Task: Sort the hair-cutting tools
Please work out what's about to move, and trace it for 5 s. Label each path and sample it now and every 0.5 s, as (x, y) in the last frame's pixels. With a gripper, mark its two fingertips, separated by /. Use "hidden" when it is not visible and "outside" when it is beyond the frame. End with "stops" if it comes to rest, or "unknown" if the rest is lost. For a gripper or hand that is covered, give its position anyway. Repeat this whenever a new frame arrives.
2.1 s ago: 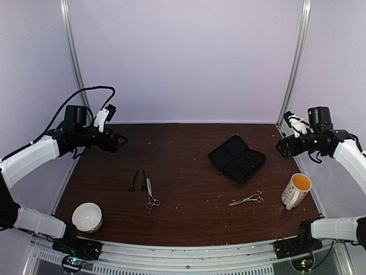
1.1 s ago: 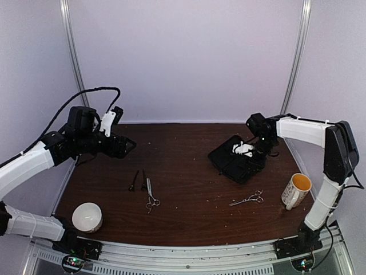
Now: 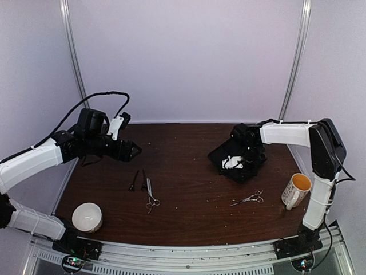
black zip tool case: (237, 159) (235, 160) (221, 169) (200, 181) (199, 181) (199, 182) (201, 186) stops
left gripper: (140, 152)/(142, 150) (137, 152)/(139, 149) (134, 153)/(135, 150) (131, 157)/(133, 154) (133, 171)/(137, 167) (138, 186)/(143, 181) (140, 194)/(146, 189) (144, 204)/(151, 200) (148, 208)/(155, 204) (143, 205)/(149, 200) (146, 199)/(153, 194)
right gripper: (241, 176)/(256, 174) (233, 180)/(247, 177) (213, 186)/(227, 183) (197, 197)/(212, 194) (216, 195)/(230, 192) (216, 198)/(230, 195) (217, 207)/(232, 204) (222, 204)/(236, 201) (232, 189)/(245, 187) stops

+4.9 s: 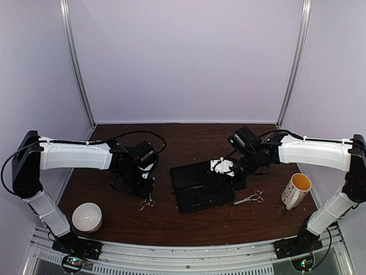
black zip tool case: (202, 187) (202, 187) (202, 187) (202, 187) (202, 187) (202, 187) (202, 187) (199, 195) (193, 206) stops
silver thinning shears: (149, 195) (149, 195) (152, 192) (155, 190) (156, 179) (155, 173) (152, 169) (151, 172) (153, 188) (155, 191) (157, 194)
left gripper: (145, 198)/(152, 193) (150, 203)/(157, 200) (151, 204)/(156, 202) (151, 206)/(155, 204) (143, 199)/(146, 196) (139, 191)/(142, 189) (134, 188)/(137, 186) (131, 189)/(134, 188) (134, 200)/(138, 199) (139, 203)/(142, 201) (144, 205)/(147, 204)
right gripper: (233, 190)/(246, 188) (233, 190)/(246, 188) (233, 189)/(246, 187) (233, 186)/(249, 184) (232, 187)/(249, 184) (221, 209)/(239, 204) (219, 211)/(235, 208) (215, 223)/(229, 218) (214, 227)/(229, 222) (214, 206)/(227, 204) (214, 197)/(226, 197)

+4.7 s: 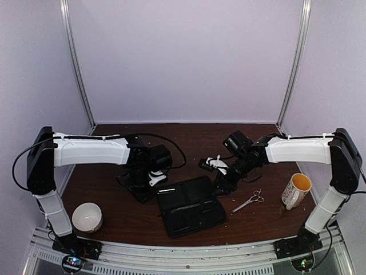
silver thinning shears: (156, 192) (159, 196) (162, 200) (170, 200) (178, 199) (184, 198) (187, 198) stops
left gripper: (141, 203)/(145, 202) (146, 207)/(150, 206) (151, 211)/(154, 209) (160, 211)/(164, 209) (168, 210)/(172, 208) (175, 208)/(178, 206) (177, 206)/(182, 204) (171, 197)/(178, 194) (141, 184)/(148, 181) (154, 183)/(162, 181) (170, 183)/(178, 180)
right gripper: (213, 195)/(226, 194) (214, 199)/(225, 199) (215, 203)/(224, 204) (215, 203)/(223, 205) (214, 203)/(222, 205) (214, 203)/(222, 204) (215, 202)/(223, 203) (218, 196)/(224, 197) (223, 187)/(228, 189) (245, 197)/(255, 197) (267, 208)/(282, 205)

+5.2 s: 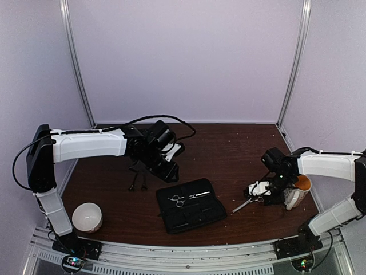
silver pointed scissors: (249, 201) (249, 201) (249, 201) (248, 197) (246, 179) (235, 173) (224, 174) (214, 178) (209, 181) (207, 182) (193, 190)
left gripper: (170, 183)/(178, 180) (170, 183)/(178, 180) (170, 184)/(178, 182) (165, 189)/(173, 186) (155, 195)/(163, 191) (146, 197)/(153, 194) (142, 202)/(149, 199) (144, 203)/(150, 200) (153, 204)/(159, 201) (157, 204)/(162, 201) (157, 204)/(163, 202)
right gripper: (265, 205)/(280, 203) (261, 204)/(274, 202) (261, 204)/(272, 202) (259, 199)/(270, 198) (258, 182)/(269, 184) (249, 177)/(260, 180) (239, 178)/(250, 181) (229, 182)/(239, 184) (221, 185)/(230, 186) (217, 187)/(227, 187) (206, 193)/(215, 193)

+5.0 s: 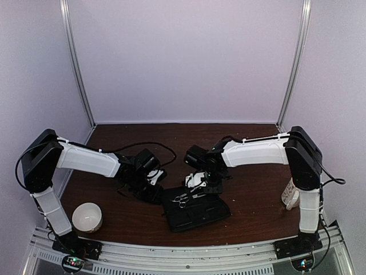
left gripper: (157, 205)/(163, 202) (157, 204)/(163, 201) (155, 203)/(161, 200) (154, 203)/(161, 200) (159, 206)/(165, 203) (161, 207)/(167, 204) (162, 208)/(168, 205) (164, 208)/(169, 205) (165, 207)/(170, 204) (164, 205)/(169, 202) (160, 203)/(166, 201)
right gripper: (205, 193)/(214, 193) (200, 193)/(211, 194) (205, 188)/(217, 189) (206, 180)/(216, 182) (201, 183)/(211, 184) (201, 187)/(211, 188) (203, 185)/(214, 186) (202, 187)/(214, 188) (195, 187)/(207, 188) (201, 187)/(213, 188) (210, 198)/(224, 197)

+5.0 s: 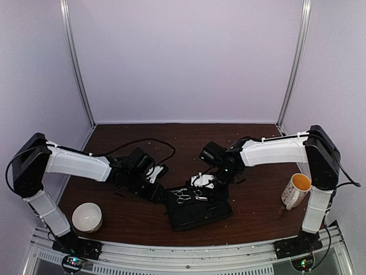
black zip tool case: (197, 206) (198, 203) (196, 197) (203, 193) stops
silver thinning shears: (192, 198) (193, 196) (192, 189) (198, 185) stops
silver pointed scissors: (187, 190) (188, 188) (188, 181) (196, 177) stops
black hair clip: hidden hidden hidden hidden (144, 181) (144, 181) (144, 181) (144, 181) hidden hidden (172, 180)
left gripper: (160, 203)/(166, 201) (163, 205)/(168, 202) (162, 205)/(168, 202) (163, 205)/(168, 202) (148, 181)/(155, 178) (138, 182)/(146, 180) (140, 189)/(147, 188) (141, 191)/(146, 189) (145, 191)/(149, 189) (153, 190)/(156, 188) (158, 190)/(162, 188)
right gripper: (210, 199)/(225, 198) (208, 197)/(222, 196) (206, 194)/(220, 194) (215, 190)/(229, 190) (226, 172)/(242, 176) (229, 179)/(246, 181) (227, 179)/(245, 182) (228, 181)/(246, 183) (229, 189)/(247, 189) (231, 202)/(249, 200) (232, 213)/(250, 209)

